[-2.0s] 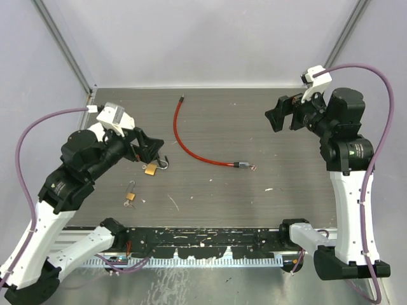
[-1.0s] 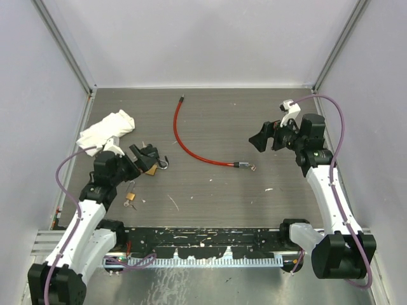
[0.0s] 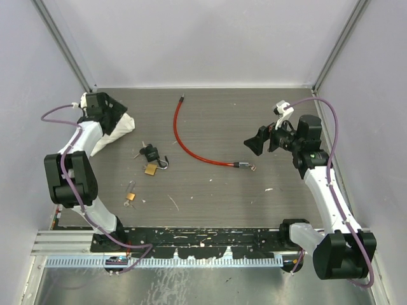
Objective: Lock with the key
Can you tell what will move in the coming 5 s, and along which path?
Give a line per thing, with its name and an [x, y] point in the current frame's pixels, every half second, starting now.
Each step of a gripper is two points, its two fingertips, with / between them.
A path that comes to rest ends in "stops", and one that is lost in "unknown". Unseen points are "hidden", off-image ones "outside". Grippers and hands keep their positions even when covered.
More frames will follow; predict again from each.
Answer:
white cloth: [106, 131] [106, 131] [106, 131] [106, 131] [106, 131] [106, 131] [117, 114] [135, 99] [141, 95] stops
robot's left gripper: [115, 126]/[125, 109] [106, 124]/[117, 113] [121, 130]/[134, 124] [137, 145]/[148, 140] [125, 152]/[126, 152] [101, 149]/[101, 148] [103, 131]/[104, 130] [145, 108]/[146, 108] [128, 116]/[138, 107] [131, 155]/[147, 143] [157, 157]/[170, 154]
robot's right gripper: [245, 141]/[261, 131] [246, 141]/[261, 132] [246, 141]/[262, 131] [246, 143]/[261, 132] [241, 146]/[256, 134] [241, 146]/[256, 134] [240, 147]/[255, 134] [241, 148]/[256, 135] [241, 148]/[256, 135] [238, 154]/[251, 139] [235, 161]/[245, 145]

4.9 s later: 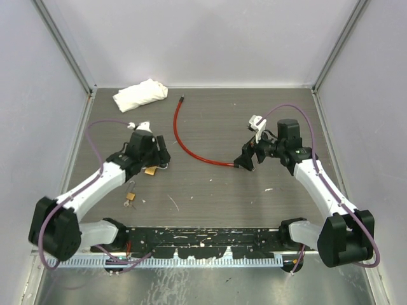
large brass padlock with key: [154, 168] [154, 168] [154, 168] [154, 168] [157, 169] [166, 174] [203, 186] [216, 198] [229, 205] stops
robot's left gripper: [154, 160]/[169, 156] [161, 162]/[169, 163] [164, 163]/[170, 165] [165, 165]/[170, 168] [167, 167]/[168, 167] [174, 170]/[175, 170] [200, 183]/[201, 183] [215, 187]/[215, 188] [213, 185]/[214, 186] [207, 184]/[217, 186] [208, 192]/[228, 192]
robot's right gripper: [235, 161]/[246, 145] [233, 162]/[243, 146] [232, 162]/[243, 146] [232, 162]/[243, 146] [232, 162]/[243, 146] [228, 175]/[233, 156] [227, 195]/[223, 172] [222, 193]/[219, 173] [226, 194]/[222, 177] [235, 183]/[234, 166] [244, 160]/[251, 144]

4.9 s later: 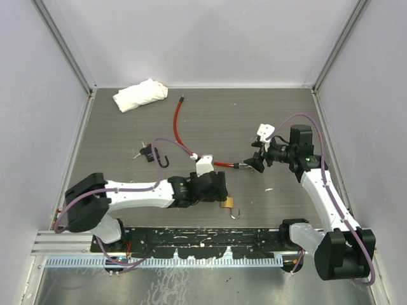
large brass padlock with key: [229, 205] [229, 205] [229, 205] [229, 205] [229, 205] [229, 205] [229, 205] [229, 205] [221, 193] [215, 181] [215, 178]
robot's left gripper: [208, 192]/[227, 192] [204, 198]/[228, 197] [209, 197]/[231, 197] [210, 198]/[232, 198] [210, 201]/[230, 201] [214, 200]/[234, 202] [218, 201]/[233, 203] [219, 200]/[231, 202] [208, 189]/[218, 187] [207, 178]/[215, 171] [208, 178]/[216, 171]
robot's right gripper: [244, 161]/[251, 145] [245, 157]/[253, 142] [246, 157]/[254, 142] [246, 157]/[255, 142] [246, 156]/[255, 142] [246, 157]/[255, 142] [245, 157]/[254, 142] [245, 157]/[253, 143] [238, 166]/[242, 151] [227, 188]/[226, 172] [228, 190]/[225, 176]

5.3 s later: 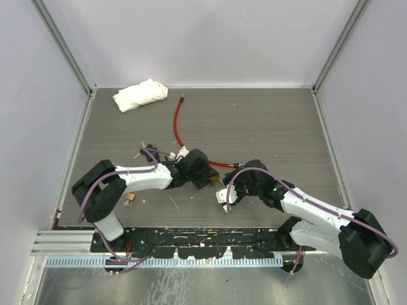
large brass padlock with key: [216, 180] [216, 182] [218, 183] [220, 188] [221, 196] [220, 196] [217, 197] [215, 197] [215, 198] [214, 199] [212, 200]
robot's left gripper: [210, 181]/[217, 173] [211, 183]/[218, 175] [207, 185]/[218, 171] [197, 174]/[210, 185] [211, 184]/[215, 206] [223, 195]/[223, 202] [218, 196]/[218, 199] [213, 199]/[214, 202] stops
robot's right gripper: [229, 187]/[225, 175] [225, 182]/[224, 180] [225, 180]/[225, 179] [224, 180]/[224, 178] [224, 193]/[224, 192] [224, 193]/[224, 192] [225, 197]/[222, 185] [223, 196]/[221, 188] [220, 194]/[220, 193] [219, 196]/[218, 195] [214, 197]/[214, 196]

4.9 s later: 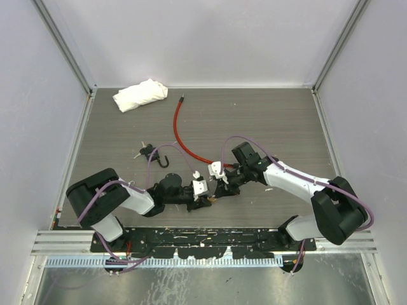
large brass padlock with key: [212, 200] [209, 200] [209, 198] [213, 194] [218, 189] [219, 188] [219, 189] [219, 189] [220, 189] [221, 187] [222, 185]
robot's left gripper: [211, 200]/[211, 203] [209, 200]/[210, 203] [208, 199]/[209, 202] [206, 183]/[214, 199] [192, 181]/[203, 197] [196, 190]/[206, 203] [208, 193]/[214, 202] [211, 192]/[215, 197] [214, 194]/[215, 195] [207, 195]/[208, 197] [205, 194]/[206, 195]
robot's right gripper: [215, 197]/[214, 196] [210, 198]/[210, 197] [208, 197]/[208, 196] [217, 189]/[217, 188] [222, 185]/[222, 184] [223, 184]/[223, 183] [223, 185]/[223, 184] [223, 185]/[223, 184] [223, 186]/[223, 185] [225, 183]/[225, 182] [226, 182]/[225, 181]

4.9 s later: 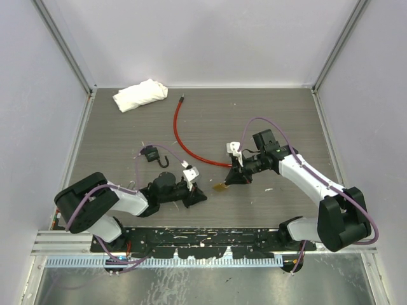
large brass padlock with key: [221, 187] [227, 172] [232, 158] [243, 143] [246, 135] [247, 134] stops
robot's left gripper: [205, 194]/[206, 196] [205, 187]/[207, 188] [215, 165]/[216, 165] [238, 133]/[239, 132] [235, 134]/[241, 132] [217, 130]/[227, 131] [176, 160]/[191, 162] [154, 166]/[173, 166] [154, 173]/[174, 172] [150, 173]/[170, 169] [150, 172]/[170, 166]
robot's right gripper: [225, 182]/[225, 181] [228, 176]/[228, 175] [233, 160]/[234, 159] [248, 138]/[249, 137] [247, 131]/[254, 132] [250, 125]/[261, 124] [244, 133]/[252, 126] [242, 149]/[248, 141] stops

